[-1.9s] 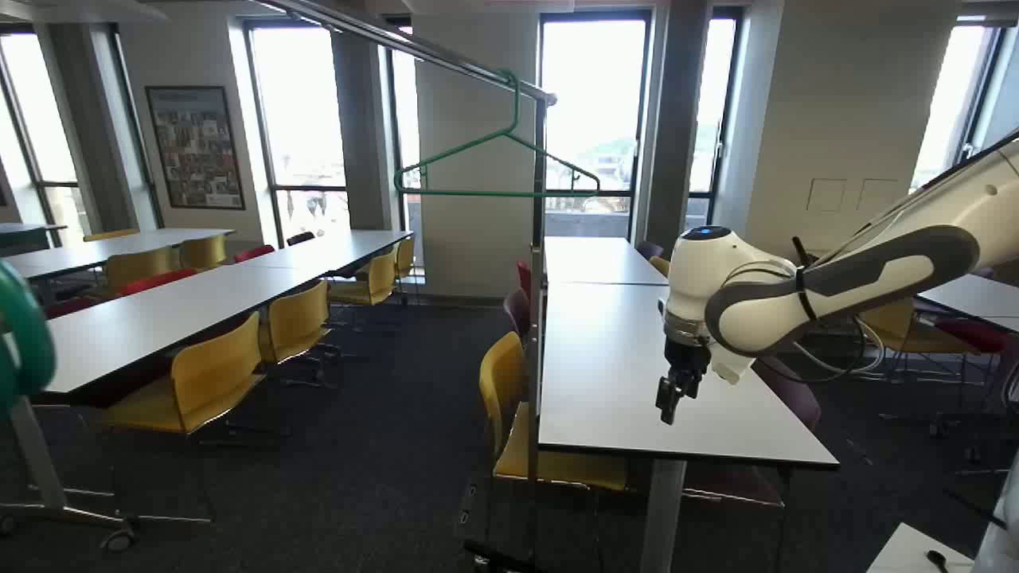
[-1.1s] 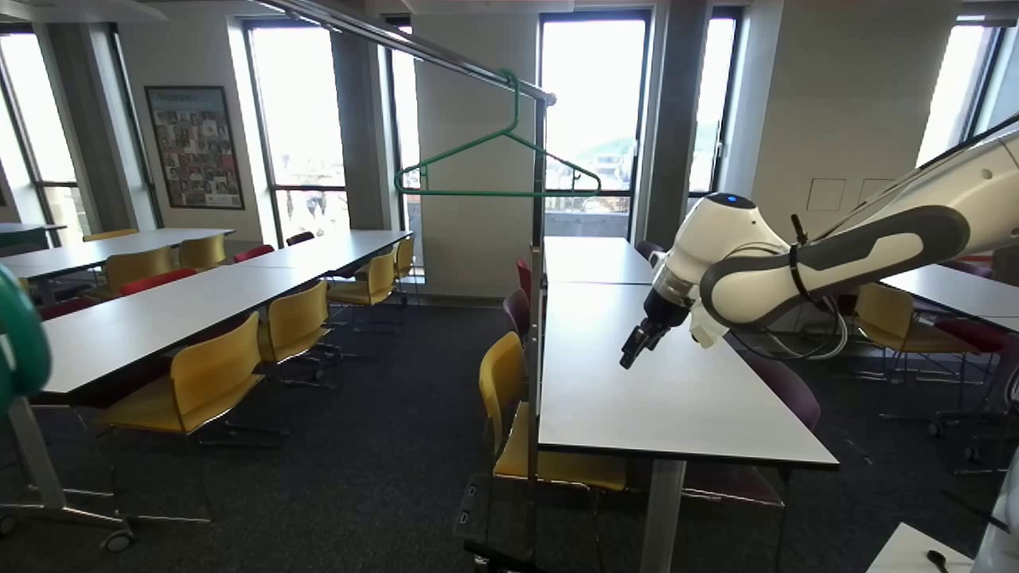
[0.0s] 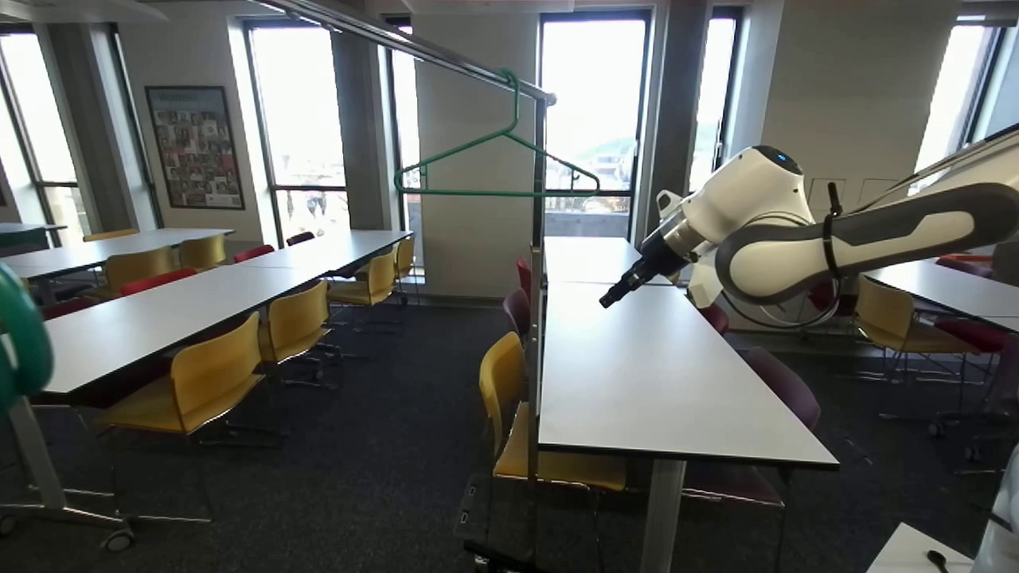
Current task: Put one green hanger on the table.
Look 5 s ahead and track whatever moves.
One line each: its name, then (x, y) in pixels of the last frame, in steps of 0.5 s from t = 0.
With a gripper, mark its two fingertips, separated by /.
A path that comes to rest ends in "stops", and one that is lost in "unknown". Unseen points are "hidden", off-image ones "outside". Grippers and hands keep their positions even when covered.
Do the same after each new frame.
gripper: (623, 286)/(602, 303) (612, 256)/(591, 274) (587, 211)/(568, 236) (580, 177)/(564, 209) (608, 138)/(591, 175) (585, 160)/(572, 199) (582, 169)/(572, 209) (569, 159)/(554, 198) (556, 157)/(541, 190) (552, 167)/(547, 179) (552, 168)/(551, 172)

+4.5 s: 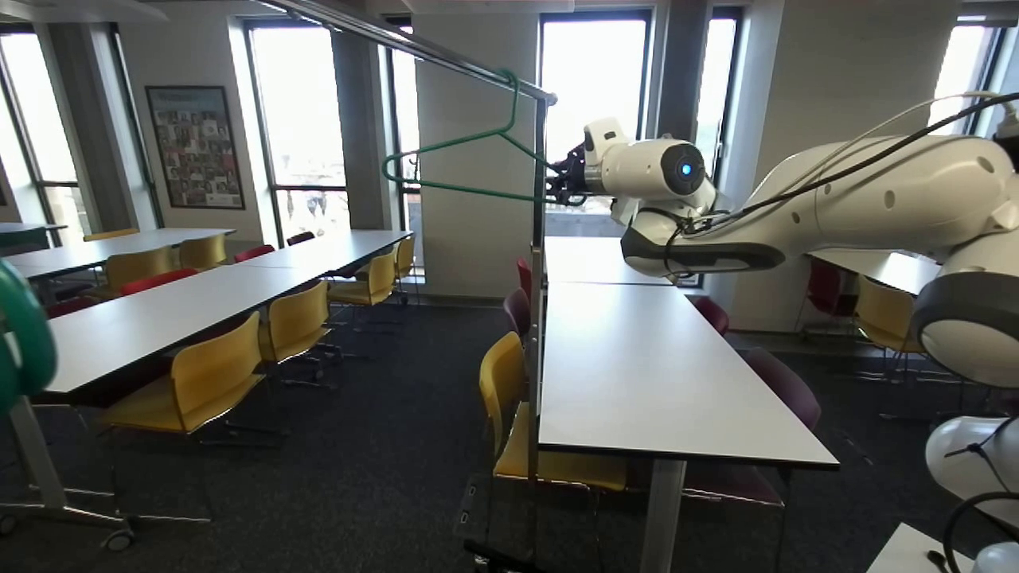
green plastic hanger: (490, 156) (498, 146) (506, 135) (515, 129) (544, 181) (570, 235) (599, 280) (623, 305) (637, 318) (650, 332) (651, 330)
gripper: (552, 167)/(546, 180) (552, 169)/(551, 173) (550, 156)/(548, 159) (577, 160)/(574, 164) (603, 202)/(601, 206) (626, 255)/(623, 258) (652, 295)/(650, 298) (670, 321)/(668, 323) (690, 333)/(687, 335) (699, 347)/(696, 349) (698, 343)/(695, 344)

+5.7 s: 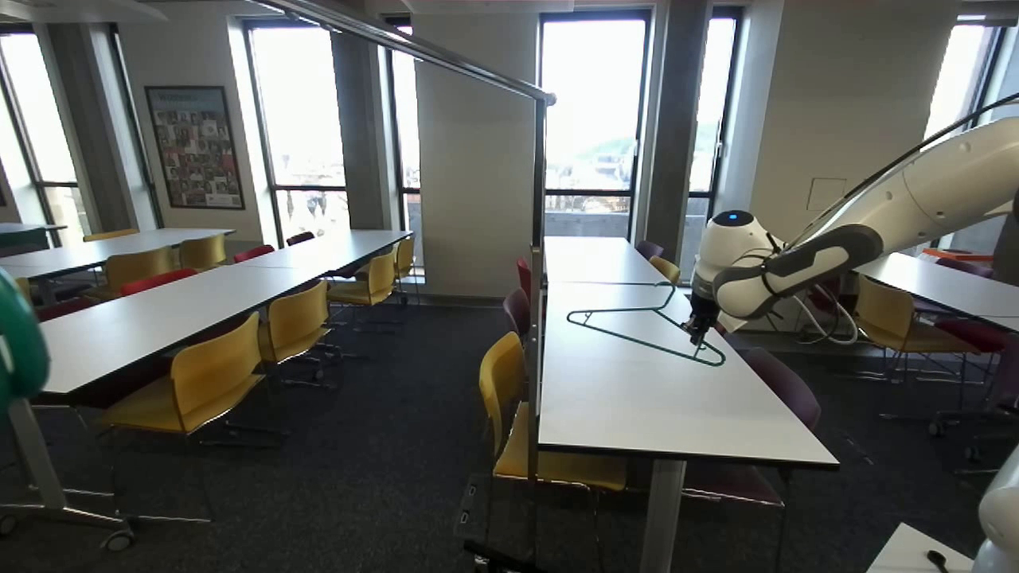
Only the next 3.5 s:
green plastic hanger: (650, 326) (652, 350) (654, 373) (658, 393) (666, 400) (671, 414) stops
gripper: (697, 341)/(694, 342) (697, 348)/(694, 349) (702, 377)/(699, 379) (702, 402)/(700, 404) (712, 408)/(710, 410) (722, 410)/(713, 418) (712, 398)/(693, 415) (678, 368)/(652, 375)

